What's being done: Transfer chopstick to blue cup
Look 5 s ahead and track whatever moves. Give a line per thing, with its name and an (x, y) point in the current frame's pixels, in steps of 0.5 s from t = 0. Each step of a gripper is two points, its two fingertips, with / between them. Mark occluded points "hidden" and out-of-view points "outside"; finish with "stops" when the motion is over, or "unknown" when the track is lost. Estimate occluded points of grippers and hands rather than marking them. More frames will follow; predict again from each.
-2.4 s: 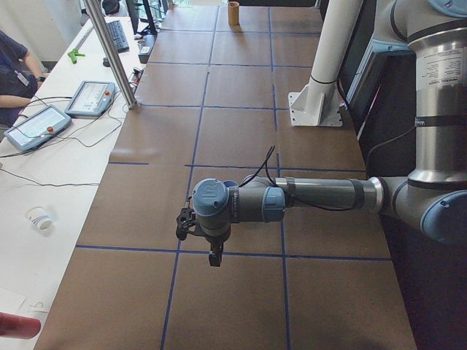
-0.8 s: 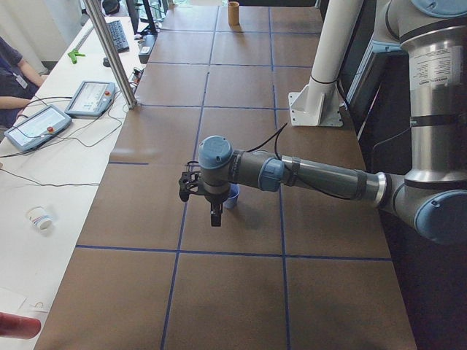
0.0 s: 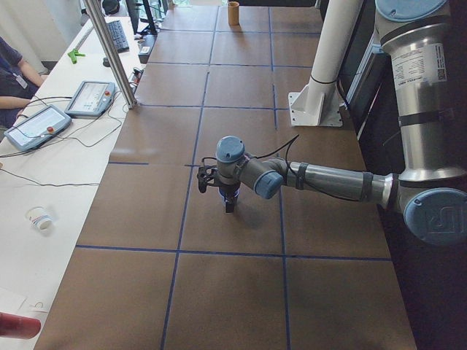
blue cup: (230, 195) (230, 195) (230, 195) (230, 195) (231, 175) (232, 147) (233, 118) (235, 106) (238, 97) stops
robot's left gripper: (229, 209)/(228, 188) (230, 213)/(230, 193) (228, 214)/(229, 194) (231, 210)/(231, 195) (231, 200)/(231, 197) (233, 173)/(233, 172) (234, 123)/(234, 122) (240, 98)/(240, 97) (241, 98)/(241, 98) stops

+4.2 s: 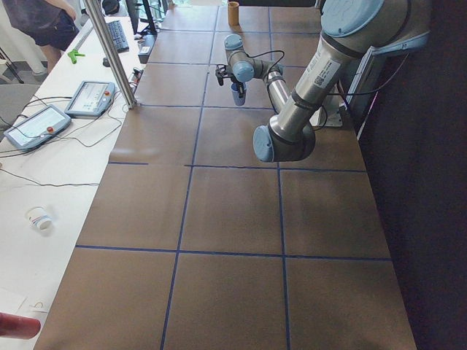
robot's left gripper: (241, 98)/(241, 97) (242, 100)/(242, 100) (242, 102)/(242, 101) (243, 104)/(240, 95) (239, 98)/(236, 85) (234, 95)/(230, 81) (229, 101)/(226, 86) (228, 109)/(226, 93) stops
robot's right gripper: outside outside outside outside outside outside outside outside (230, 0)/outside (227, 1)/outside (226, 1)/outside

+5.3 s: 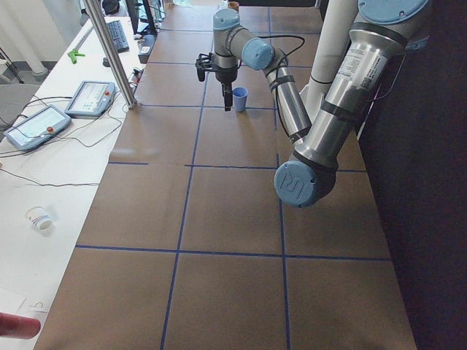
robot's left gripper: (228, 111)/(225, 95) (228, 111)/(226, 95) (228, 110)/(226, 95) (229, 111)/(226, 95) (229, 110)/(227, 94) (230, 110)/(227, 94) (229, 111)/(227, 95) (227, 115)/(226, 99) (219, 134)/(222, 117) (212, 157)/(219, 139) (211, 166)/(218, 147)
robot's right gripper: (226, 1)/outside (226, 2)/outside outside outside outside outside outside outside (202, 17)/(203, 16) (215, 43)/(215, 42) (223, 59)/(223, 58)

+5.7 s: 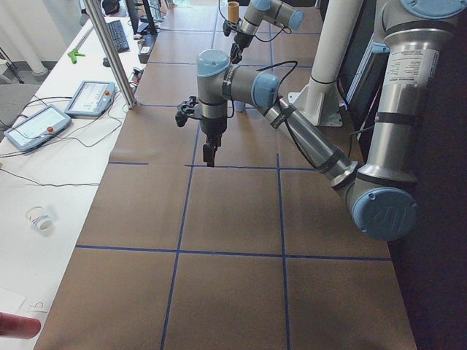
robot's left gripper: (211, 166)/(218, 147) (211, 166)/(218, 147) (211, 166)/(217, 147) (207, 177)/(214, 157) (199, 204)/(208, 182) (194, 224)/(204, 201) (204, 237)/(212, 212) (208, 261)/(215, 234) (213, 267)/(217, 240) (212, 264)/(216, 237) (211, 263)/(215, 236)
robot's right gripper: (229, 69)/(229, 68) (233, 73)/(232, 69) (228, 64)/(226, 54) (216, 35)/(214, 26) (215, 13)/(212, 5) (225, 4)/outside (229, 5)/outside (233, 6)/(231, 1) (233, 5)/(232, 0) (235, 5)/(235, 0) (237, 4)/outside

